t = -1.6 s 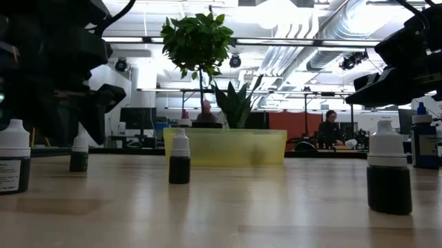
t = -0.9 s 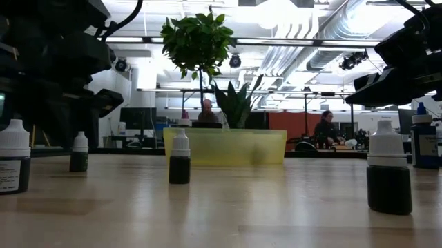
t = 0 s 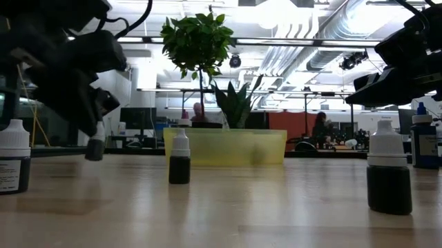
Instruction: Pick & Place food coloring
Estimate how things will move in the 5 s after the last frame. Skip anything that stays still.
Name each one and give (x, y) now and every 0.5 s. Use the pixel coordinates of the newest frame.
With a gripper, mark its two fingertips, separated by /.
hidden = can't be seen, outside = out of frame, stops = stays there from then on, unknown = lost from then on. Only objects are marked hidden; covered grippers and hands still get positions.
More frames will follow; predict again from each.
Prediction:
small dark dropper bottle with white cap: (96, 141) (145, 119) (193, 97) (223, 107) (233, 127) hidden hidden hidden hidden hidden hidden
robot's left gripper: (99, 134)/(95, 133) (158, 94)/(158, 92) (198, 78)/(199, 77) (230, 103)/(232, 102) (231, 130)/(234, 130) (236, 136)/(239, 136) (239, 143)/(242, 143) (238, 145)/(240, 145) (236, 145)/(243, 145) (244, 129)/(253, 129) (270, 95)/(279, 92)

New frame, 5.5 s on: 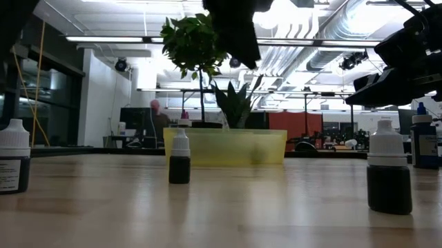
small dark dropper bottle with white cap: (180, 158) (180, 158) (180, 158) (180, 158) (180, 158) (180, 158) (180, 158) (180, 158) (180, 158) (192, 145) (212, 118)
robot's left gripper: (255, 68)/(258, 60) (194, 62)/(182, 50) (165, 94)/(139, 86) (180, 104)/(154, 100) (188, 127)/(164, 126) (193, 138)/(169, 138) (201, 143)/(179, 143) (197, 156)/(175, 157) (200, 153)/(181, 152) (195, 149)/(190, 148) (226, 105)/(224, 103)

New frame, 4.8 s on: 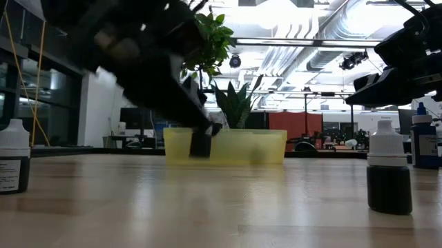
small dark dropper bottle with white cap: (202, 135) (228, 93) (238, 107) (242, 127) hidden hidden hidden hidden hidden hidden hidden
robot's left gripper: (214, 128)/(210, 126) (235, 90)/(237, 88) (241, 104)/(244, 103) (254, 122)/(257, 121) (256, 130)/(259, 130) (245, 141)/(248, 140) (246, 143)/(249, 143) (246, 145)/(249, 145) (244, 145)/(251, 145) (249, 130)/(255, 131) (259, 87)/(265, 84)

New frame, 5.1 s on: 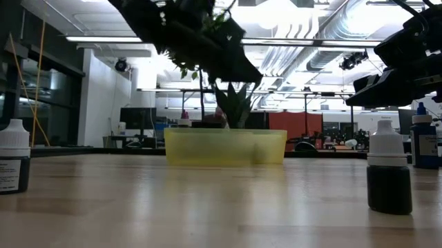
robot's left gripper: (258, 80)/(262, 77) (202, 56)/(200, 49) (98, 43)/(80, 33) (46, 51)/(28, 33) (30, 77)/(29, 58) (35, 64)/(42, 46) (30, 76)/(43, 67) (3, 121)/(16, 120) (10, 129)/(20, 130) (13, 129)/(19, 129) (9, 135)/(5, 135)

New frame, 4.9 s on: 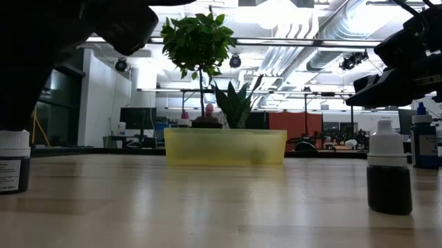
white-capped dropper bottle with white label: (12, 158) (13, 159) (74, 113) (151, 56) (196, 68) (216, 95) (233, 122) hidden hidden hidden hidden
robot's left gripper: (10, 129)/(9, 128) (4, 145)/outside (22, 139)/(21, 139) (152, 45)/(153, 43) (195, 62)/(196, 61) (216, 90)/(216, 90) (231, 117)/(232, 117) (240, 134)/(241, 134) (247, 141)/(248, 141) stops

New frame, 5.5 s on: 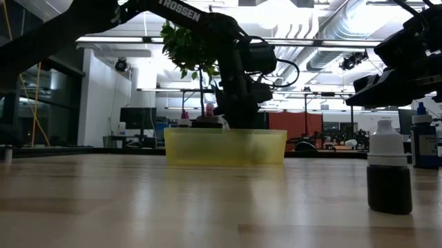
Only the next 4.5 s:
robot's left gripper: (244, 141)/(248, 141) (255, 115)/(259, 114) (267, 76)/(274, 67) (232, 34)/(234, 17) outside (47, 15)/outside outside outside outside outside

